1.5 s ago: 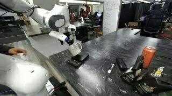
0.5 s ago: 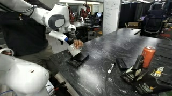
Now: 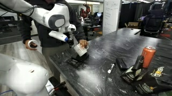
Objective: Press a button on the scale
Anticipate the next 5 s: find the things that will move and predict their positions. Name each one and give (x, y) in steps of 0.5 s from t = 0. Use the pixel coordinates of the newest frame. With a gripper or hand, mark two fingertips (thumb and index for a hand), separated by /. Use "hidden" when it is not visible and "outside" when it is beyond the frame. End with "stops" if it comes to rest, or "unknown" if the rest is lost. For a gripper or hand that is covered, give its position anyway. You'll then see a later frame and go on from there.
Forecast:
white mug with stirrer: (81, 50) (80, 50) (80, 51) (90, 50) (95, 50) stops
black digital scale: (78, 59) (78, 59) (78, 59) (87, 58) (93, 58) stops
human hand on the left: (36, 45)/(37, 49) (39, 44)/(39, 49) (42, 44)/(42, 49) (41, 43)/(42, 48) (31, 50)/(32, 55) outside outside outside outside outside outside
human hand on the right: (80, 45)/(83, 48) (83, 48)/(86, 52) (86, 51)/(89, 56) (96, 51)/(100, 56) (79, 43)/(82, 45) (35, 60)/(39, 62) (15, 58)/(19, 59) outside outside outside outside

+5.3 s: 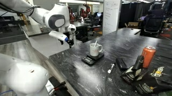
gripper: (71, 47)/(63, 44) (71, 47)/(63, 44) (71, 47)/(63, 44) (71, 47)/(63, 44) (71, 47)/(63, 44) (71, 47)/(63, 44) (74, 47)/(67, 44) (78, 48)/(73, 44) (79, 49)/(78, 48) (81, 52)/(81, 52) (82, 55)/(82, 55)

